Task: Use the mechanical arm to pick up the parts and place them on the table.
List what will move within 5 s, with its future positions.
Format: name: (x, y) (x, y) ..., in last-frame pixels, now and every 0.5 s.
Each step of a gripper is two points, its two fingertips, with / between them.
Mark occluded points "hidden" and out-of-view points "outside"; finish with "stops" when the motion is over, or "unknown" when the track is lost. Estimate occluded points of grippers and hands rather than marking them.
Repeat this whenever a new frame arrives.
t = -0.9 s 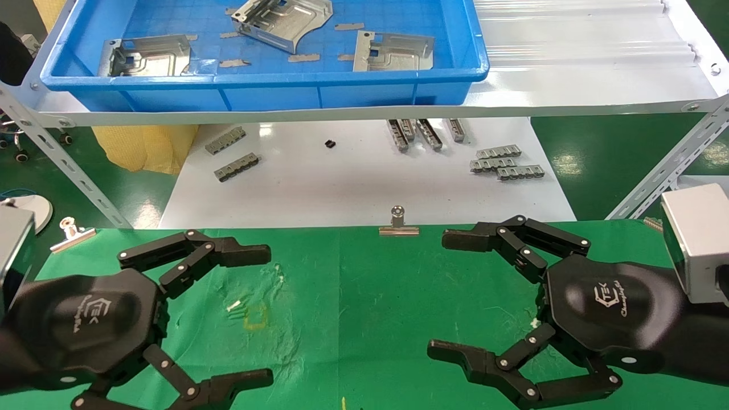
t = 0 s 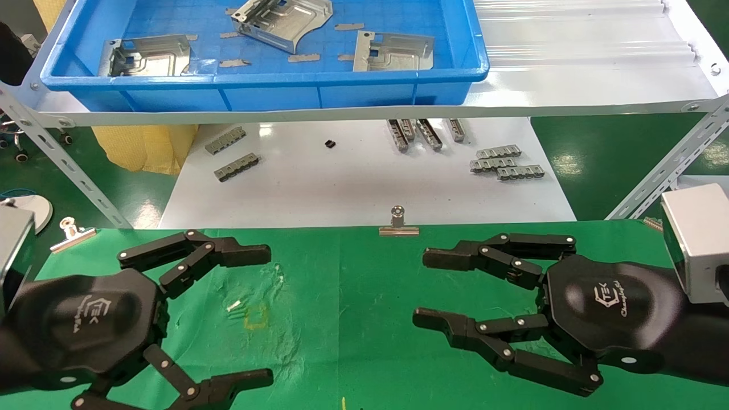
stamped metal plate: (285, 19) (285, 19) (285, 19) (285, 19) (286, 20) (297, 20) (335, 15) (342, 137) (294, 269) (241, 298) (245, 296)
robot's left gripper: (271, 351)/(267, 251) (286, 114)/(259, 50) outside outside outside outside outside (348, 82)/(346, 71) (306, 235)/(306, 226) (248, 255)/(248, 247) (256, 261)/(256, 254)
robot's right gripper: (422, 322)/(427, 255) (417, 298)/(419, 274) (416, 289)/(417, 283) (416, 290)/(417, 281) (417, 304)/(420, 269) (425, 331)/(431, 249) (434, 347)/(440, 240) stops

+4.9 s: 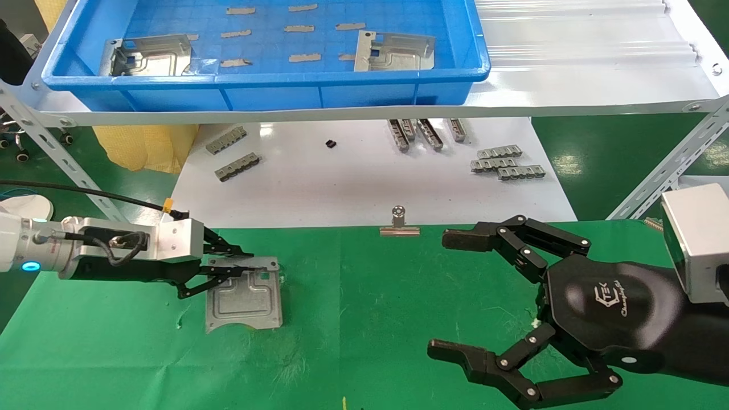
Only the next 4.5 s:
stamped metal plate: (244, 294) (252, 304) stops
robot's left gripper: (253, 260)/(253, 253) (260, 277)/(260, 270) (261, 283)/(262, 274) (264, 287)/(263, 264) (267, 293)/(263, 251) (277, 287)/(268, 233) (280, 284)/(268, 223) (275, 305)/(266, 230) (270, 365)/(267, 262) (269, 372)/(267, 266)

